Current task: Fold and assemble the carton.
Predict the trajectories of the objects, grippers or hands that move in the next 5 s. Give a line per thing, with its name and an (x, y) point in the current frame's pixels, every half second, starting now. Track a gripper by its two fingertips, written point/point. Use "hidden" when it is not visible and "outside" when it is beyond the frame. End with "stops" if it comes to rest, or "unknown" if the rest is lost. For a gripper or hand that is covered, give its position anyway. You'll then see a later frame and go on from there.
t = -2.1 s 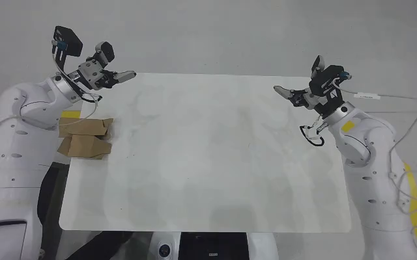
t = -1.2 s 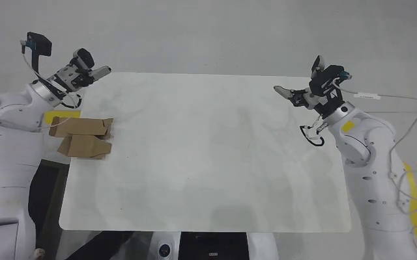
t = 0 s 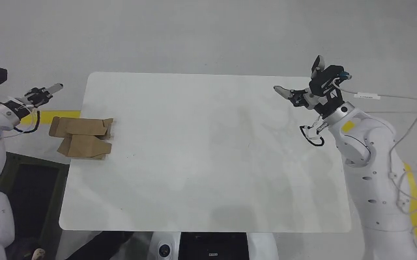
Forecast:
brown cardboard carton: (84, 136) (84, 136) (84, 136) (84, 136) (87, 118) (91, 94) (116, 76) (156, 86) (180, 104) (190, 120) (194, 131)
robot's left gripper: (42, 94)/(61, 85) (43, 116)/(62, 104) (41, 129)/(63, 116) (51, 130)/(68, 120) (60, 115)/(60, 115) (55, 84)/(55, 84) (81, 51)/(81, 51) (138, 58)/(138, 58) (170, 82)/(171, 82) (180, 94)/(180, 94) (186, 107)/(186, 108)
robot's right gripper: (273, 90)/(312, 58) (273, 90)/(312, 58) (273, 90)/(312, 58) (273, 90)/(312, 58) (273, 90)/(312, 58) (273, 90)/(312, 58) (273, 90)/(312, 58) (273, 90)/(312, 58) (272, 91)/(310, 60) (238, 113)/(254, 81) (219, 126)/(222, 99)

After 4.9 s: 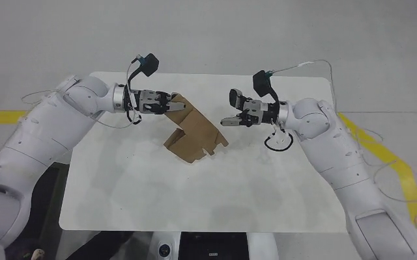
brown cardboard carton: (194, 130) (195, 134) (194, 134) (194, 134) (200, 109) (204, 86) (201, 78) (198, 79) (197, 83) (197, 105) (200, 127)
robot's left gripper: (186, 106)/(186, 106) (188, 109)/(188, 110) (188, 110)/(188, 110) (189, 106)/(188, 114) (166, 69)/(163, 89) (171, 79)/(169, 104) (178, 89)/(173, 114) (182, 97)/(182, 98) (180, 96)/(180, 96) (179, 113)/(179, 113) (182, 132)/(182, 132)
robot's right gripper: (222, 124)/(226, 97) (205, 137)/(206, 109) (191, 140)/(192, 123) (189, 131)/(189, 130) (197, 105)/(197, 105) (207, 79)/(207, 79) (204, 73)/(204, 73) (203, 73)/(203, 73) (221, 78)/(221, 66) (236, 102)/(233, 89) (232, 119)/(227, 110)

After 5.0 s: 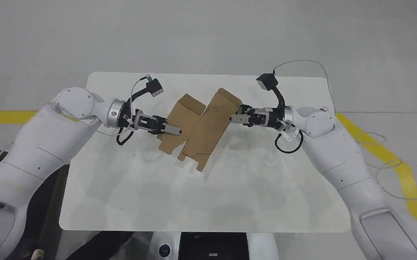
brown cardboard carton: (200, 127) (201, 135) (204, 132) (207, 128) (208, 117) (206, 102) (206, 101) (204, 100) (202, 101) stops
robot's left gripper: (182, 132)/(182, 132) (183, 139)/(183, 139) (184, 142)/(184, 142) (184, 137)/(184, 139) (175, 119)/(172, 118) (177, 115)/(173, 115) (174, 112)/(168, 112) (170, 104)/(161, 100) (172, 102)/(165, 97) (175, 103)/(174, 101) (176, 102)/(176, 102)
robot's right gripper: (232, 119)/(227, 110) (226, 126)/(223, 119) (222, 126)/(221, 125) (225, 122)/(224, 122) (231, 106)/(231, 105) (226, 96)/(226, 96) (225, 94)/(225, 94) (223, 95)/(223, 94) stops

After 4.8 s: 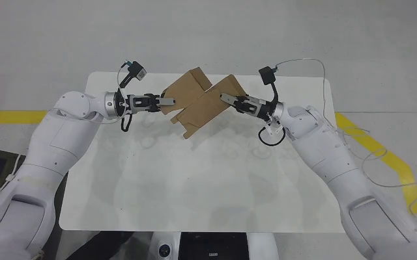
brown cardboard carton: (201, 101) (196, 103) (193, 107) (197, 118) (197, 121) (197, 124) (197, 124) (200, 125) (202, 121) (203, 117) (203, 117)
robot's left gripper: (176, 102)/(176, 102) (175, 98)/(175, 98) (179, 109)/(179, 109) (183, 120)/(183, 120) (183, 125)/(183, 125) (183, 128)/(183, 129) (183, 129)/(183, 130) (182, 131)/(182, 131) (181, 127)/(181, 132) (173, 111)/(168, 124) (172, 110)/(166, 123)
robot's right gripper: (220, 96)/(220, 95) (240, 91)/(242, 81) (230, 118)/(226, 93) (211, 117)/(210, 109) (209, 114)/(209, 106) (202, 117)/(203, 111) (197, 121)/(197, 117) (194, 125)/(194, 123) (196, 121)/(196, 121) (198, 114)/(198, 114) (198, 114)/(198, 114)

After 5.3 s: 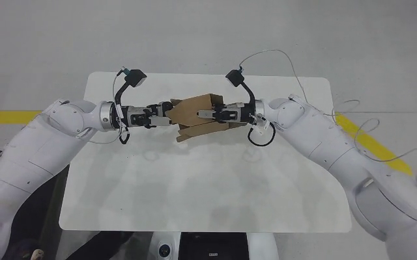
brown cardboard carton: (203, 116) (206, 116) (199, 122) (194, 124) (192, 129) (192, 134) (191, 136) (194, 128) (197, 121) (195, 111) (192, 105)
robot's left gripper: (174, 111)/(170, 123) (174, 114)/(166, 122) (177, 117)/(161, 120) (182, 119)/(170, 128) (178, 115)/(166, 127) (170, 111)/(162, 118) (170, 111)/(161, 117) (173, 114)/(163, 121) (165, 100)/(158, 111) (169, 109)/(163, 124) (174, 118)/(165, 133)
robot's right gripper: (197, 113)/(197, 113) (199, 113)/(199, 113) (191, 119)/(191, 119) (183, 122)/(183, 121) (188, 117)/(188, 117) (191, 126)/(191, 126) (183, 137)/(183, 137) (179, 140)/(179, 139) (191, 119)/(191, 119) (190, 109)/(190, 109) (191, 97)/(191, 97)

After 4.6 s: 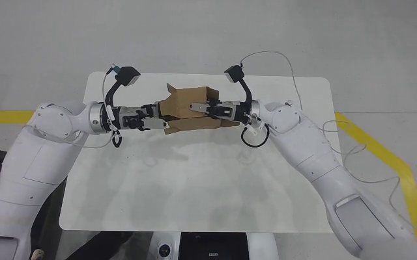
brown cardboard carton: (195, 109) (192, 104) (189, 98) (185, 96) (182, 95) (185, 94) (201, 106) (203, 115) (197, 121) (192, 126) (192, 123)
robot's left gripper: (171, 111)/(164, 125) (175, 120)/(166, 134) (179, 126)/(170, 140) (179, 122)/(172, 138) (177, 119)/(169, 135) (176, 119)/(168, 134) (163, 107)/(159, 121) (157, 98)/(165, 113) (167, 105)/(174, 123) (167, 104)/(174, 122) (169, 107)/(175, 126)
robot's right gripper: (190, 106)/(190, 106) (190, 96)/(190, 96) (185, 94)/(185, 93) (176, 102)/(176, 102) (172, 107)/(172, 107) (177, 103)/(177, 103) (201, 108)/(201, 108) (206, 120)/(206, 120) (197, 127)/(197, 127) (187, 133)/(187, 133) (186, 130)/(186, 130)

